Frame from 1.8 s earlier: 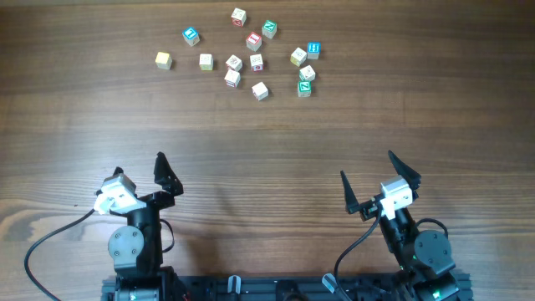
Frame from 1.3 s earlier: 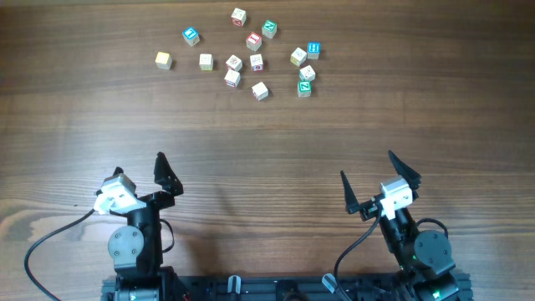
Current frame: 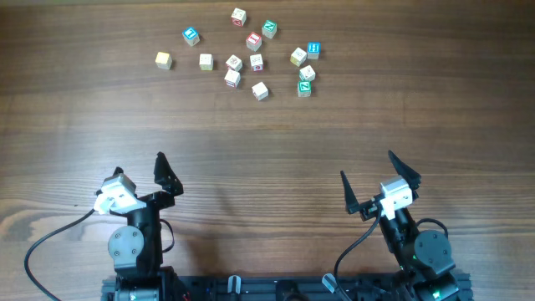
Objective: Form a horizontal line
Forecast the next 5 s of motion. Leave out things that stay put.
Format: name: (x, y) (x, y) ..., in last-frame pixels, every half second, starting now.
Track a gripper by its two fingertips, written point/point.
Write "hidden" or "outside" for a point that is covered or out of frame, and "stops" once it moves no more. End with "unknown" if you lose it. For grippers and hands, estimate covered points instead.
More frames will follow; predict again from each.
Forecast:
robot's left gripper: (121, 168)/(160, 154) (121, 168)/(160, 154) (117, 153)/(160, 146) (24, 76)/(91, 62) (72, 27)/(127, 8) (125, 34)/(125, 34) (186, 61)/(228, 53) (227, 68)/(227, 68) (219, 74)/(248, 69) (227, 75)/(239, 73) (225, 81)/(240, 78)

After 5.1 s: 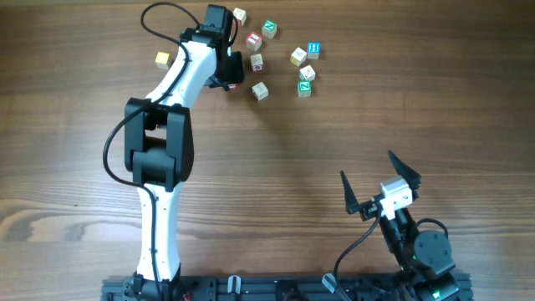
white block with red side: (232, 79) (231, 81) (229, 82) (223, 87) (197, 105) (197, 140) hidden hidden hidden hidden hidden
robot's left gripper: (226, 79)/(239, 77) (226, 79)/(237, 77) (229, 78)/(234, 77) (220, 85)/(225, 84) (193, 95)/(201, 94) (180, 144)/(189, 143) (216, 151)/(223, 151) (208, 152)/(215, 151) (212, 150)/(219, 149) (212, 150)/(220, 149) (216, 149)/(221, 149)

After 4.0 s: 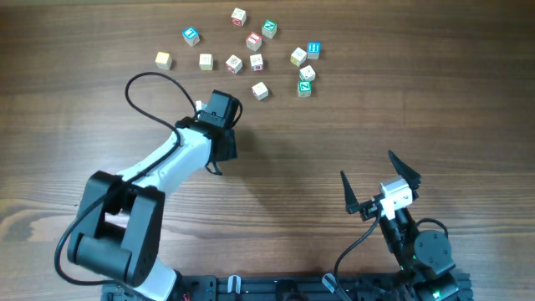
white block with yellow side: (206, 62) (206, 62) (206, 62) (206, 62) (206, 62) (206, 62) (206, 62) hidden (201, 64) (193, 118) (190, 157)
robot's left gripper: (212, 150)/(219, 149) (212, 150)/(220, 149) (216, 149)/(221, 149) (215, 151)/(232, 151) (192, 46)/(211, 43) (159, 32)/(159, 32) (175, 46)/(178, 45) (194, 61)/(220, 57) (203, 62)/(209, 61) (182, 112)/(190, 110) (189, 154)/(196, 152)

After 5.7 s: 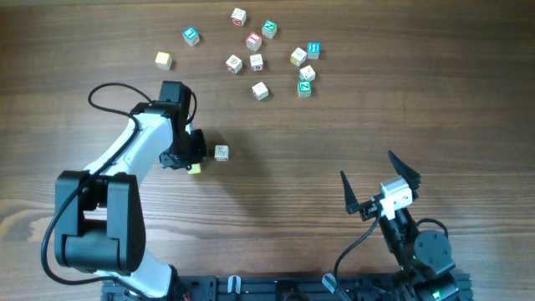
white block with yellow side: (194, 166) (196, 157) (197, 154) (197, 150) (198, 151) (199, 156) (200, 156) (204, 155) (208, 155) stops
robot's left gripper: (190, 163)/(197, 161) (187, 153)/(203, 148) (191, 147)/(202, 144) (185, 139)/(208, 132) (198, 138)/(198, 138) (195, 129)/(196, 129) (188, 155)/(188, 155) (198, 152)/(198, 151) (199, 155)/(199, 155) (198, 175)/(198, 175) (211, 172)/(211, 172)

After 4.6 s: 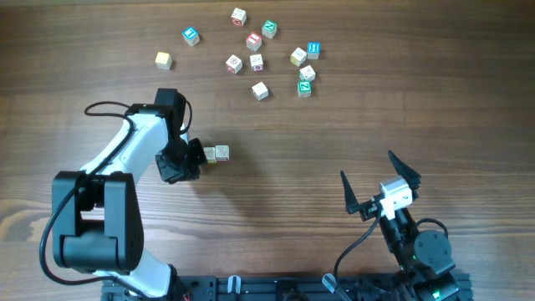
robot's left gripper: (197, 177)/(197, 177) (211, 169)/(211, 169) (197, 166)/(197, 166) (204, 144)/(204, 144) (203, 150)/(203, 150) (204, 155)/(204, 155) (205, 153)/(205, 153) (203, 145)/(203, 145) stops

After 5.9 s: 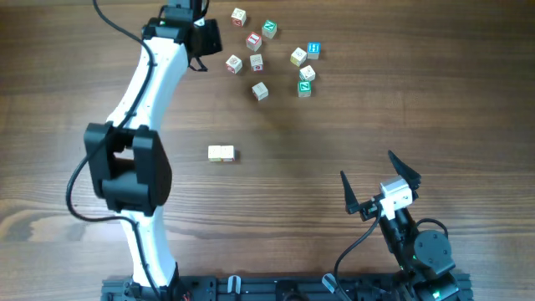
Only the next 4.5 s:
white block with red markings: (234, 64) (234, 64) hidden hidden hidden hidden (183, 139) (190, 148) stops
robot's left gripper: (203, 41)/(209, 39) (222, 46)/(241, 52) (230, 58)/(242, 62) (230, 57)/(243, 62) (230, 59)/(240, 63) (178, 75)/(190, 75) (179, 137)/(190, 135) (184, 146)/(194, 143) (183, 144)/(194, 141) (182, 142)/(196, 138)

